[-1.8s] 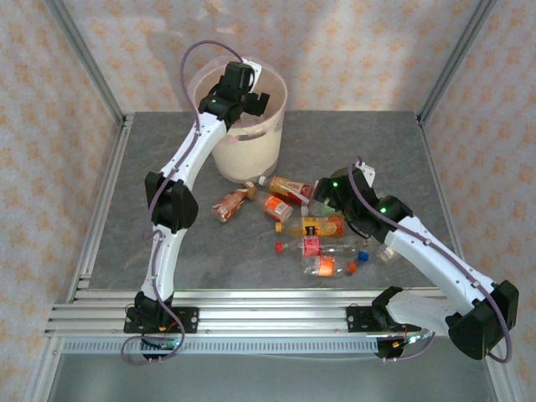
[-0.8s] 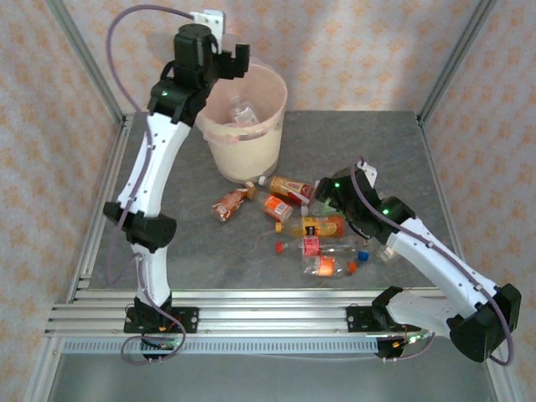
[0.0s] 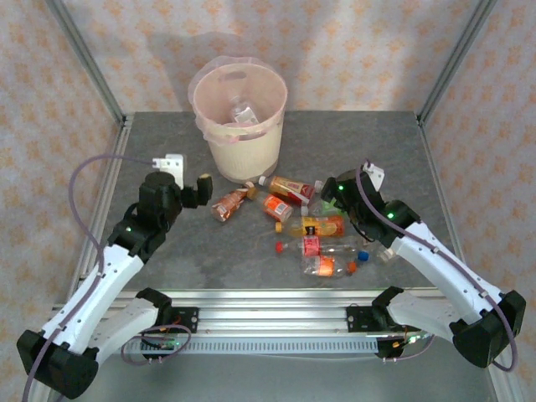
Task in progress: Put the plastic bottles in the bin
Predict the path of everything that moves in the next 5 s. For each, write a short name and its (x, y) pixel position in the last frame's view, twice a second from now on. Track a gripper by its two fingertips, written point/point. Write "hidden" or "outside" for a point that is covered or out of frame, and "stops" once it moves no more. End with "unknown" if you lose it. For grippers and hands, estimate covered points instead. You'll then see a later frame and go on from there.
small brown coffee bottle: (230, 203) (230, 203) (230, 201) (231, 199) (233, 200) (235, 200) (238, 201) (239, 200) (231, 205) (221, 212) (211, 219)
robot's left gripper: (170, 173)/(204, 175) (186, 204)/(216, 204) (201, 204)/(229, 205) (207, 199)/(235, 200) (210, 203)/(237, 203) (213, 211)/(241, 213) (206, 194)/(236, 200) (216, 195)/(243, 201) (216, 201)/(237, 203) (198, 220)/(222, 216) (197, 228)/(222, 223)

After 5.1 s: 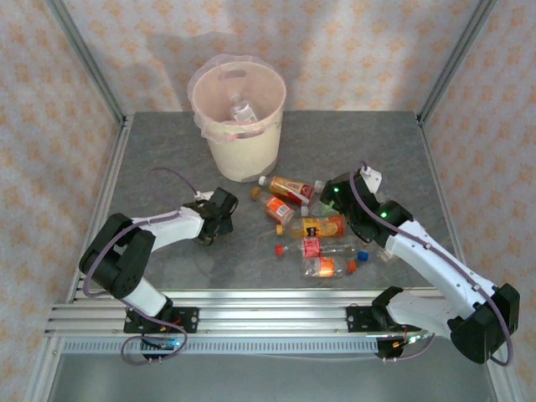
cream bin with pink liner: (240, 117) (240, 117) (240, 117) (240, 117) (240, 117) (236, 116) (232, 114) (228, 112) (227, 113) (225, 122) (222, 131)
small brown coffee bottle: (209, 220) (202, 205) (186, 148) (204, 87) (229, 67) hidden hidden hidden hidden hidden hidden
robot's left gripper: (199, 227)/(222, 223) (196, 220)/(214, 215) (170, 177)/(192, 171) (182, 103)/(205, 103) (209, 74)/(231, 77) (212, 94)/(232, 100) (212, 107)/(231, 114) (202, 118)/(221, 126) (199, 119)/(219, 128) (199, 123)/(217, 133) (195, 135)/(210, 150)

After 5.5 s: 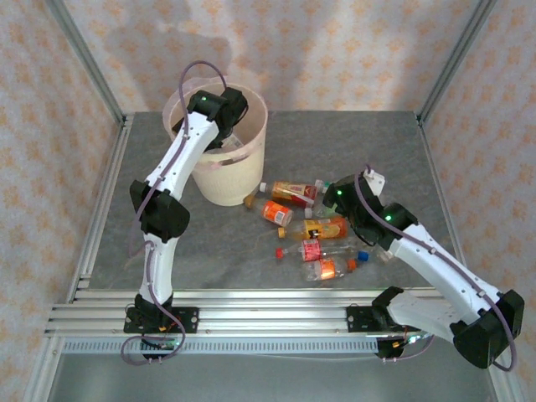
clear bottle with bright orange cap: (328, 269) (328, 269) (328, 269) (328, 269) (328, 269) (327, 269) (329, 265) (331, 261) (307, 213) (277, 154) (251, 110)
robot's left gripper: (180, 135)/(202, 157) (170, 119)/(197, 142) (143, 111)/(181, 127) (146, 150)/(189, 155) (146, 148)/(189, 148) (147, 147)/(190, 147) (147, 147)/(190, 147) (147, 147)/(190, 146) (144, 147)/(187, 145) (130, 159)/(173, 151) (138, 163)/(179, 155)
robot's right gripper: (335, 193)/(365, 206) (338, 212)/(368, 225) (342, 233)/(370, 248) (331, 257)/(352, 276) (320, 258)/(341, 278) (319, 260)/(339, 281) (327, 257)/(339, 272) (332, 250)/(344, 262) (330, 223)/(344, 231) (296, 145)/(311, 148) (243, 95)/(258, 95)

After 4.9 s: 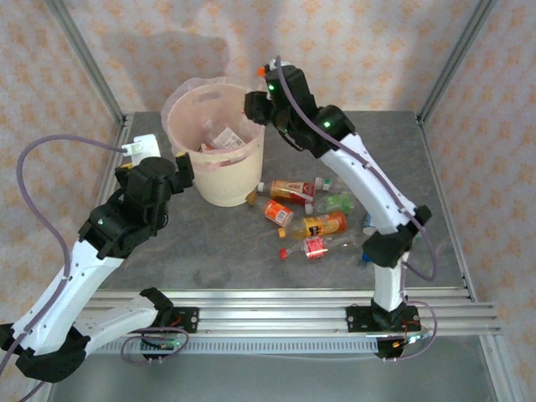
clear bottle with bright orange cap: (253, 107) (245, 124) (236, 140) (237, 146) stops
robot's right gripper: (251, 101)/(266, 101) (229, 109)/(242, 107) (219, 117)/(243, 111) (227, 108)/(258, 102) (332, 130)/(371, 137) (406, 203)/(436, 227) (398, 228)/(422, 254) (393, 236)/(411, 263) (388, 235)/(405, 261) (386, 242)/(400, 264) (393, 241)/(403, 255)

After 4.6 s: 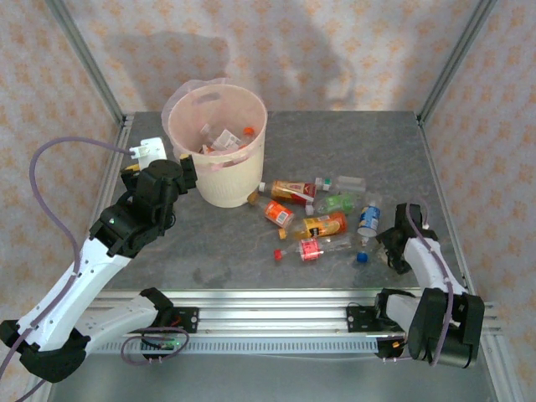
clear bottle with white cap and green neck band: (399, 244) hidden hidden (344, 180) (281, 170) (260, 164) (253, 163) (240, 142) (226, 116) (220, 104) (227, 117)
robot's left gripper: (140, 165)/(181, 157) (140, 165)/(181, 157) (147, 162)/(187, 155) (181, 144)/(218, 141) (227, 143)/(259, 143) (235, 140)/(260, 139) (247, 137)/(257, 136) (233, 121)/(243, 120) (191, 68)/(204, 67) (208, 76)/(220, 76) (220, 92)/(232, 92)
robot's right gripper: (386, 243)/(400, 264) (394, 239)/(404, 253) (385, 206)/(396, 218) (335, 188)/(347, 192) (272, 183)/(285, 179) (250, 179)/(262, 173) (245, 179)/(256, 173) (255, 176)/(281, 168) (339, 168)/(373, 181) (374, 192)/(405, 211) (367, 216)/(394, 236)

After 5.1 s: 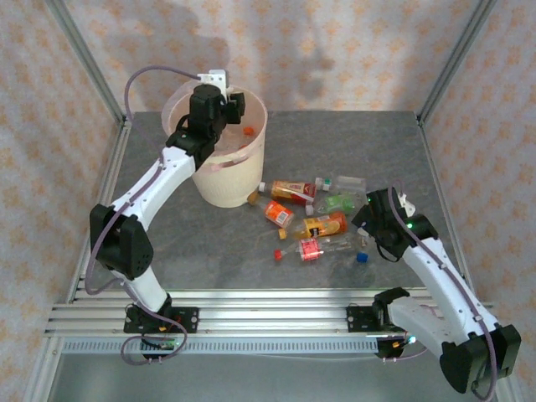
clear bottle with white cap and green neck band: (228, 120) (240, 142) (240, 142) (240, 142) (240, 142) (240, 142) (240, 142) hidden hidden hidden hidden
water bottle with blue label and cap: (368, 224) (368, 224) (368, 224) (368, 224) (371, 225) (375, 225) (369, 216) (350, 198) (332, 182) (314, 176) (297, 170)
robot's left gripper: (220, 94)/(237, 94) (214, 86)/(238, 85) (187, 85)/(222, 79) (168, 111)/(201, 99) (167, 130)/(197, 116) (171, 132)/(201, 118) (171, 132)/(201, 118) (184, 133)/(212, 119) (245, 137)/(272, 131) (273, 146)/(298, 144) (285, 147)/(307, 145)
robot's right gripper: (364, 219)/(391, 239) (361, 222)/(387, 241) (360, 227)/(384, 244) (363, 225)/(387, 243) (361, 225)/(383, 241) (363, 228)/(382, 242) (373, 218)/(387, 228) (360, 194)/(374, 202) (314, 186)/(328, 188) (287, 179)/(298, 179) (274, 175)/(284, 174)

